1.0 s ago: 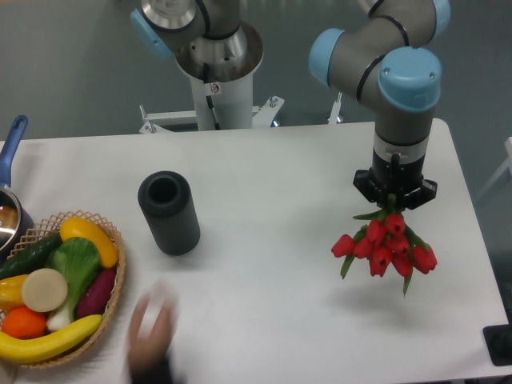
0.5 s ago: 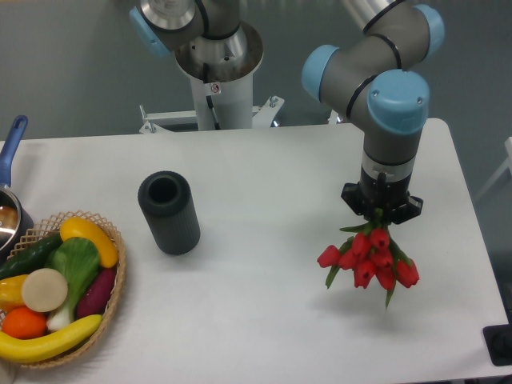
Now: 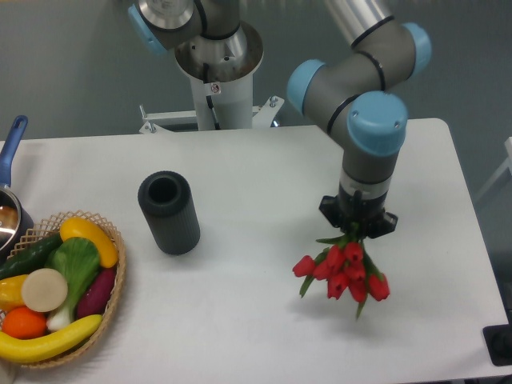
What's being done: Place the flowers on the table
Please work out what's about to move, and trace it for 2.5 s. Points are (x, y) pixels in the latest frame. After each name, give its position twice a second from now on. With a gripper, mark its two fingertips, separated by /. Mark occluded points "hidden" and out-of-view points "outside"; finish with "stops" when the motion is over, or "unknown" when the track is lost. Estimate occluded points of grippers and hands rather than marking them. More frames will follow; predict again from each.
bunch of red tulips: (348, 258) (318, 274) (316, 279) stops
gripper: (354, 240)/(348, 238) (334, 258)/(316, 252) (346, 265)/(303, 250) (381, 242)/(334, 231) (435, 207)/(387, 196) (436, 206)/(389, 194)

